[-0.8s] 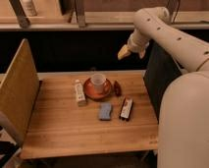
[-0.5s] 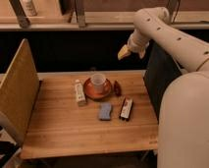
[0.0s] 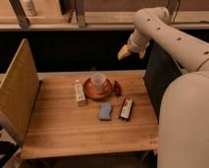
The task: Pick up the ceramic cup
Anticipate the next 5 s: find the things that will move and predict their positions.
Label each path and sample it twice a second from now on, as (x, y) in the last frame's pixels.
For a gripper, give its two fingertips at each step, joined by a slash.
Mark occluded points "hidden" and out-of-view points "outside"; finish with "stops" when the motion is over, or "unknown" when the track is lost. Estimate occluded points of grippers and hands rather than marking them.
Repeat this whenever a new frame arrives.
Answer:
robot's right gripper: (121, 60)/(140, 58) (121, 60)/(140, 58) (121, 60)/(140, 58) (121, 60)/(140, 58) (111, 67)/(129, 62) (102, 75)/(119, 68) (103, 75)/(120, 68) (95, 78)/(110, 71) (97, 80)/(112, 74) (100, 82)/(109, 80) (104, 79)/(105, 79)

